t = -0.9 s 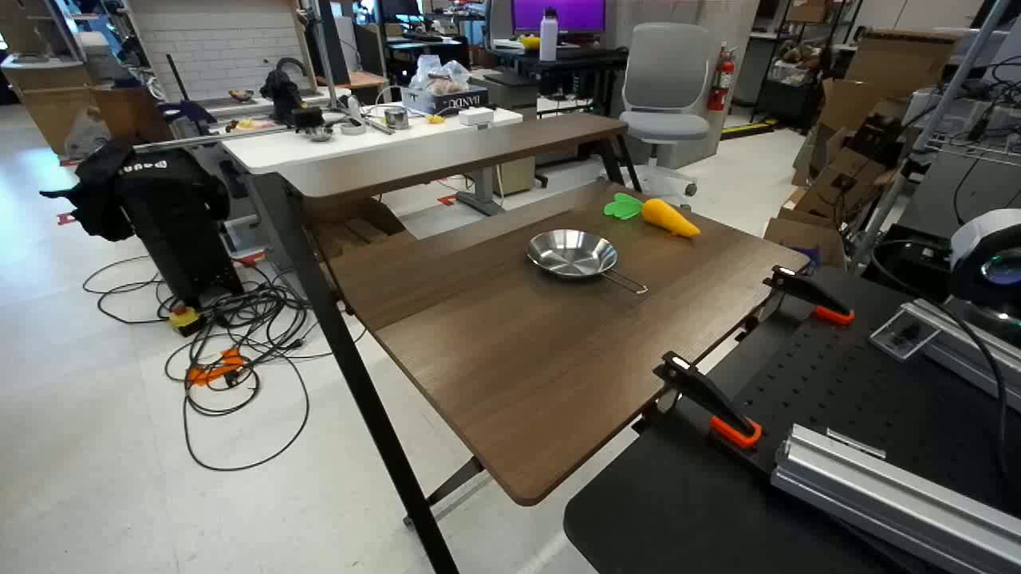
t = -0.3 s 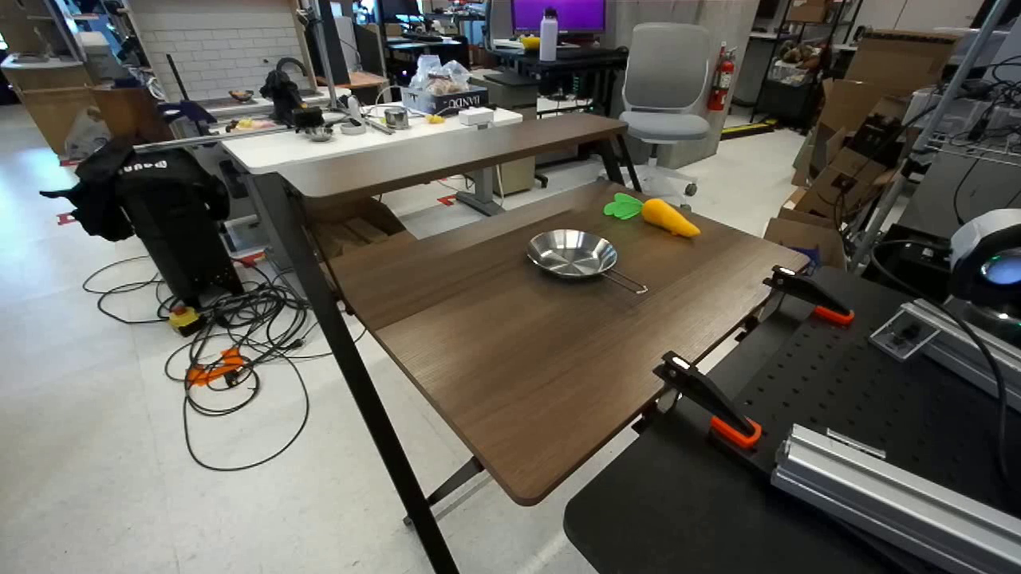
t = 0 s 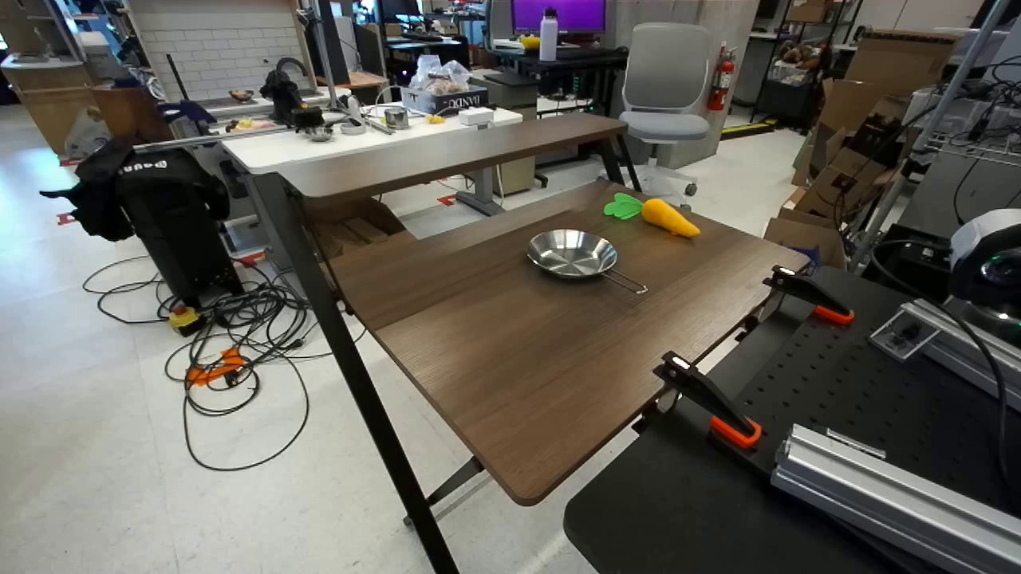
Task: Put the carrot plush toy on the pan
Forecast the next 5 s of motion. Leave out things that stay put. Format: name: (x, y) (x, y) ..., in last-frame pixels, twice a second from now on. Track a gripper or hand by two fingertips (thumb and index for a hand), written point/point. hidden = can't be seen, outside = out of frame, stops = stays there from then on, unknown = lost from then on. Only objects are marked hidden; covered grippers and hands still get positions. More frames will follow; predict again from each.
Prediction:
orange carrot plush toy: (656, 215) (656, 215) (656, 215) (656, 215) (656, 215) (656, 215) (656, 215) (656, 215) (654, 214) (645, 208) (624, 175)
human hand: outside outside outside (964, 136)/(935, 150) (941, 151)/(911, 167) (927, 168)/(890, 180) (927, 181)/(888, 191) (931, 192)/(899, 206) (947, 187)/(910, 200) (989, 143)/(948, 156) (1012, 112)/(981, 125)
gripper: outside (839, 33)/(792, 42) (796, 95)/(749, 107) (762, 124)/(719, 139) (726, 148)/(689, 165) (690, 169)/(659, 188) (676, 187)/(647, 206) (675, 201)/(648, 220) (666, 213)/(651, 224) (653, 210)/(649, 213) (632, 176)/(628, 179)

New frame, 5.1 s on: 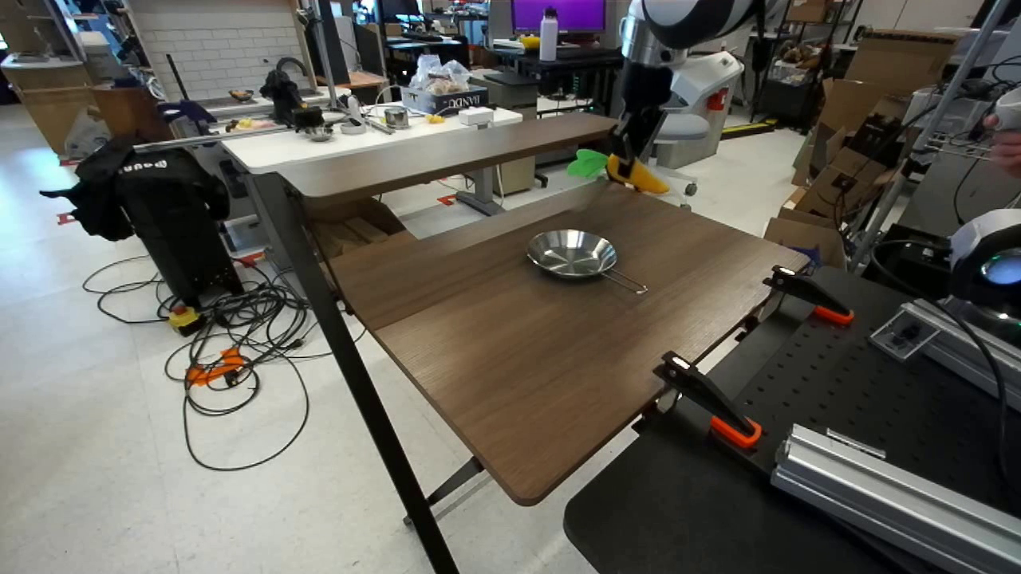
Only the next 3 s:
orange carrot plush toy: (621, 171) (596, 166) (585, 195) (581, 218) (577, 241) stops
human hand: (1015, 108)/(986, 121) (1013, 133)/(978, 147) (1008, 163)/(948, 171) (1008, 157)/(946, 160) (1008, 152)/(945, 150) outside outside
gripper: (628, 172)/(625, 174) (603, 168)/(600, 171) (590, 195)/(588, 198) (590, 216)/(585, 222) (593, 209)/(576, 230) (590, 181)/(568, 207) (595, 144)/(572, 169)

